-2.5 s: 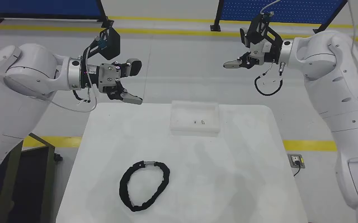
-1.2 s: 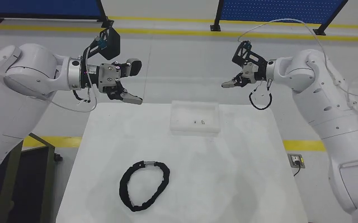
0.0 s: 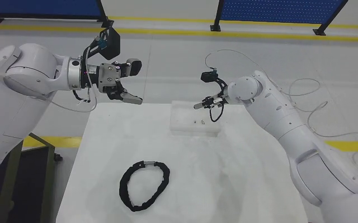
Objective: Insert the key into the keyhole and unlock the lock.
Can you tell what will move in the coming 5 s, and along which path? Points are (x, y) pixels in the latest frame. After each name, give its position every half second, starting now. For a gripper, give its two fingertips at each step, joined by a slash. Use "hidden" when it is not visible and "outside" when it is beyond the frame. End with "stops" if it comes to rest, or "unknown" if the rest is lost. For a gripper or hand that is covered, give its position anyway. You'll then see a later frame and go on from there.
robot's right gripper: (193, 108)/(215, 102) (193, 108)/(215, 102) (190, 114)/(215, 111) (185, 120)/(211, 119) (184, 120)/(210, 119) (184, 120)/(210, 119) (182, 121)/(209, 120) (190, 121)/(209, 120) (193, 121)/(204, 121) (198, 123)/(202, 123) (200, 122)/(201, 122)

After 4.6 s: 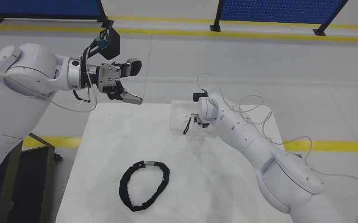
small metal key: (201, 122) (198, 120) (198, 120) (199, 119) (199, 117) (198, 108) (204, 110) (211, 111) stops
robot's left gripper: (140, 65)/(143, 103) (140, 65)/(143, 103) (140, 65)/(143, 103) (140, 65)/(143, 103) (140, 65)/(143, 103) (140, 65)/(143, 103) (140, 65)/(143, 103) (140, 65)/(143, 103) (140, 65)/(143, 103) (133, 99)/(136, 131) (132, 124)/(134, 158)
robot's right gripper: (199, 123)/(201, 123) (200, 121)/(201, 121) (203, 116)/(204, 116) (207, 118)/(208, 117) (204, 116)/(204, 116) (196, 106)/(197, 106) (204, 108)/(204, 108) (216, 113)/(216, 113) stops

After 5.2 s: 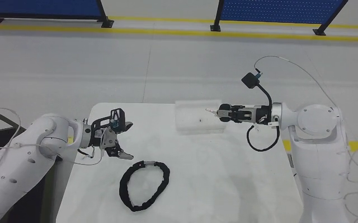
small metal key: (213, 112) (213, 112) (213, 112) (213, 112) (213, 112) (213, 112) (213, 112) (212, 115) (206, 127) (202, 138) (201, 142)
black chain lock: (144, 186) (144, 186) (144, 186) (144, 186) (144, 186) (144, 186) (145, 185) (147, 182) (153, 169) (161, 158) (171, 152)
robot's left gripper: (131, 124)/(133, 158) (131, 124)/(134, 158) (126, 133)/(131, 164) (138, 141)/(138, 174) (146, 146)/(145, 178) (149, 150)/(147, 176) (150, 157)/(149, 169) (154, 156)/(154, 157) (158, 146)/(158, 147) (167, 138)/(167, 139) (174, 138)/(174, 139)
robot's right gripper: (216, 113)/(216, 113) (216, 113)/(216, 113) (216, 113)/(216, 113) (216, 113)/(216, 113) (216, 113)/(216, 113) (216, 113)/(216, 113) (216, 113)/(216, 113) (216, 113)/(216, 113) (214, 115)/(215, 115) (205, 139)/(205, 139) (206, 142)/(206, 142)

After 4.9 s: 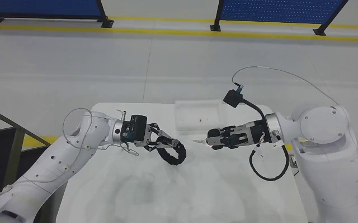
small metal key: (201, 142) (200, 144) (206, 148) (214, 149) (215, 149) (213, 149) stops
black chain lock: (171, 152) (169, 153) (178, 151) (186, 150) (190, 151) (194, 153) (195, 153) stops
robot's left gripper: (174, 138)/(174, 139) (174, 138)/(174, 139) (180, 137)/(180, 137) (191, 136)/(191, 137) (198, 134)/(198, 135) (201, 136)/(201, 137) (203, 137)/(203, 137) (204, 137)/(204, 138) stops
robot's right gripper: (206, 142)/(206, 142) (205, 144)/(205, 144) (203, 150)/(203, 149) (217, 150)/(217, 149) (217, 150)/(217, 149) (215, 149)/(215, 149) (212, 150)/(212, 149) (213, 147)/(214, 146) stops

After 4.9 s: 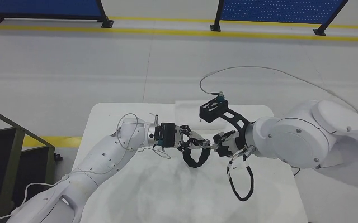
small metal key: (211, 147) (212, 146) (212, 145) (210, 144) (208, 143) (205, 142) (204, 139) (203, 135) (202, 132) (202, 131) hidden
robot's left gripper: (206, 139)/(206, 139) (206, 139)/(206, 139) (206, 139)/(206, 140) (207, 139)/(207, 139) (207, 138)/(207, 139) (207, 138)/(207, 139) (203, 133)/(203, 134) (196, 133)/(196, 133) (200, 135)/(200, 136) (199, 130)/(199, 131) (200, 129)/(200, 130)
robot's right gripper: (213, 147)/(214, 146) (214, 146)/(215, 145) (214, 145)/(215, 145) (212, 144)/(213, 144) (209, 144)/(209, 144) (200, 147)/(210, 139) (189, 150)/(219, 121) (202, 154)/(223, 117) (207, 155)/(226, 119) (203, 158)/(212, 112) (201, 166)/(205, 119)

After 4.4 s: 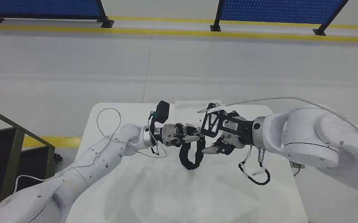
robot's left gripper: (199, 131)/(199, 132) (200, 129)/(200, 130) (200, 130)/(200, 130) (200, 133)/(201, 134) (200, 135)/(200, 135) (200, 136)/(200, 136) (202, 137)/(202, 137) stops
robot's right gripper: (203, 155)/(216, 111) (201, 165)/(206, 118) (199, 163)/(204, 118) (204, 151)/(203, 106) (204, 138)/(202, 118) (204, 138)/(201, 122) (199, 133)/(199, 132) (197, 143)/(195, 119) (209, 152)/(201, 120) (205, 143)/(201, 128) (199, 138)/(199, 137)

